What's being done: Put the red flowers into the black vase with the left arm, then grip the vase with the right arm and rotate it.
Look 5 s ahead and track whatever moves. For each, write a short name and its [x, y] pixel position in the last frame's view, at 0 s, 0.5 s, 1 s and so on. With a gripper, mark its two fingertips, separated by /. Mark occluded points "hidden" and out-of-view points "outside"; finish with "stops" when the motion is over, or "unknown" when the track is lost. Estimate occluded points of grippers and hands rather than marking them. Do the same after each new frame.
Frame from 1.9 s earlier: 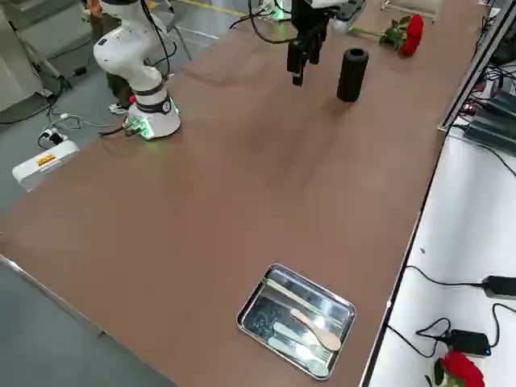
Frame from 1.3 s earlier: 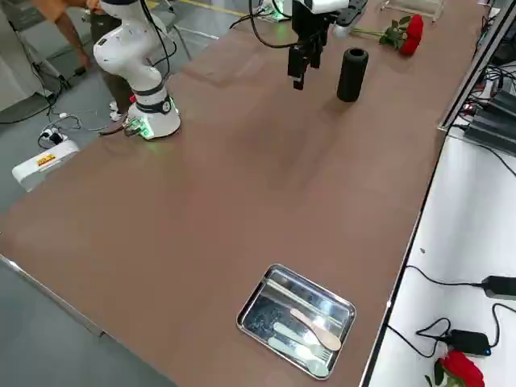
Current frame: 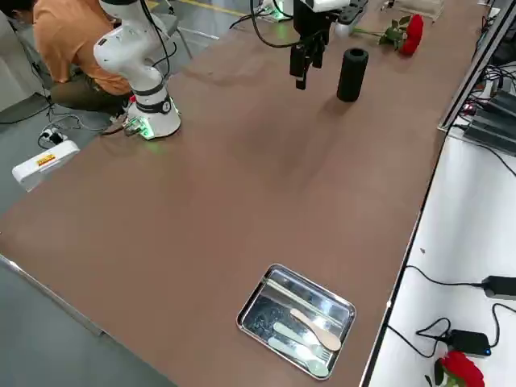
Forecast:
red flowers: [400, 35] [400, 35] [400, 34] [400, 32] [407, 21] [409, 12] [403, 7] [397, 2] [395, 1] [394, 2] [384, 4]
robot's left gripper: [389, 6]/outside [379, 28]/[382, 21] [376, 37]/[379, 31] [378, 39]/[379, 36] [382, 35]/[382, 34] [397, 13]/[397, 12] outside outside outside outside outside
robot's right gripper: [301, 87]/[316, 67] [301, 87]/[316, 67] [301, 87]/[316, 67] [301, 87]/[316, 68] [301, 87]/[316, 68] [300, 87]/[315, 68] [301, 87]/[316, 68] [302, 88]/[317, 68] [295, 89]/[312, 69] [293, 83]/[309, 63] [292, 79]/[307, 60]

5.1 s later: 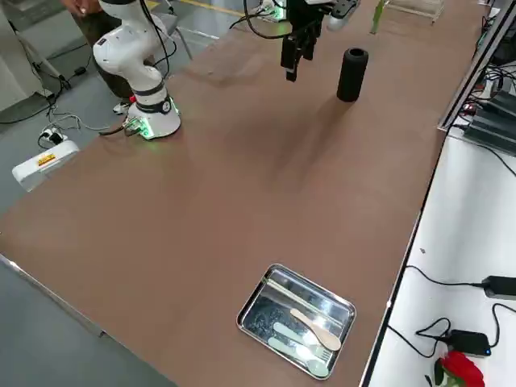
red flowers: [382, 4] [378, 4] [373, 4] [371, 4] [371, 4] [372, 5] [372, 7] [372, 9] [371, 12] [369, 15] [367, 19]
robot's left gripper: outside outside outside outside [381, 3]/[380, 2] [379, 7]/[378, 7] [376, 13]/[376, 12] [373, 28]/[373, 27] [372, 31]/[372, 30] [371, 36]/[370, 35] [369, 40]/[367, 35]

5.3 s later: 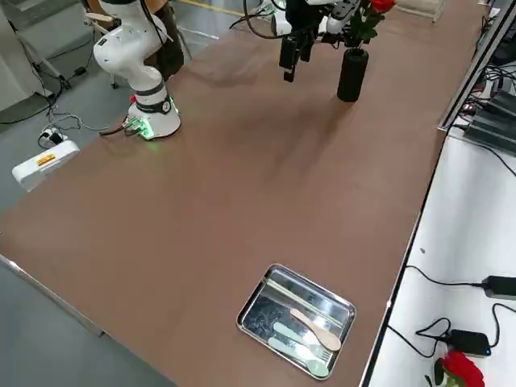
robot's left gripper: [367, 41]/[364, 35] [366, 45]/[362, 38] [363, 48]/[359, 39] stops

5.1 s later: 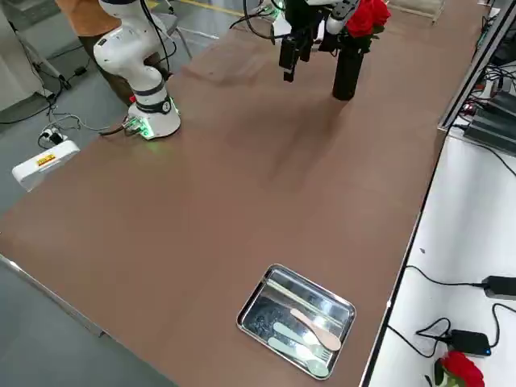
robot's left gripper: [365, 50]/[361, 42] [363, 48]/[359, 40] [357, 46]/[354, 38] [352, 45]/[349, 36] [349, 45]/[345, 35] [345, 46]/[342, 36] [334, 45]/[332, 35] [321, 23]/[319, 10] outside outside outside
robot's right gripper: [289, 79]/[304, 61] [289, 79]/[303, 61] [289, 79]/[304, 61] [288, 79]/[303, 61] [288, 79]/[303, 61] [288, 79]/[303, 61] [288, 80]/[302, 61] [291, 84]/[305, 65] [311, 97]/[322, 76] [333, 92]/[341, 73] [347, 93]/[354, 76]

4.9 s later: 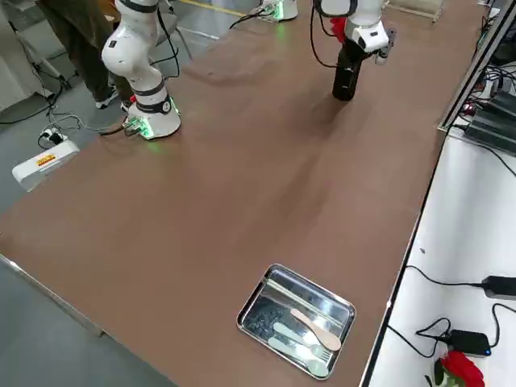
red flowers: [353, 30] [353, 30] [353, 28] [353, 24] [353, 20] stops
robot's right gripper: [345, 90]/[352, 72] [349, 98]/[357, 81] [348, 82]/[355, 66] [346, 73]/[353, 56] [343, 68]/[350, 51] [341, 69]/[347, 52] [341, 69]/[346, 52] [339, 68]/[345, 51] stops

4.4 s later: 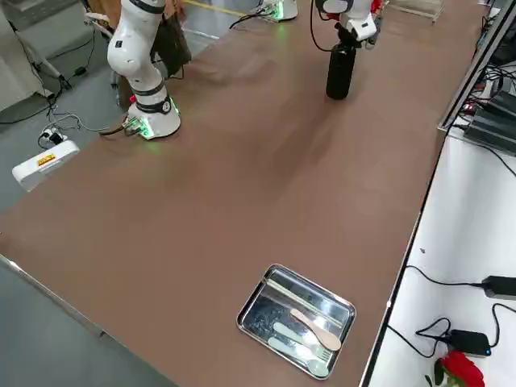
red flowers: [354, 19] [355, 19] [355, 20] [356, 20] [356, 21] [356, 20] [352, 19] [338, 26] [333, 29] stops
black vase: [341, 72] [341, 72] [341, 72] [340, 72] [340, 72] [341, 67] [342, 63] [341, 74] [343, 80] [346, 82] [347, 83]
robot's right gripper: [339, 67]/[344, 49] [338, 65]/[344, 47] [337, 66]/[342, 48] [337, 66]/[342, 49] [338, 65]/[341, 56] [339, 64]/[341, 60] [340, 66]/[341, 62] [347, 69]/[346, 66] [354, 69]/[351, 67] [359, 64]/[354, 63] [360, 68]/[354, 67]

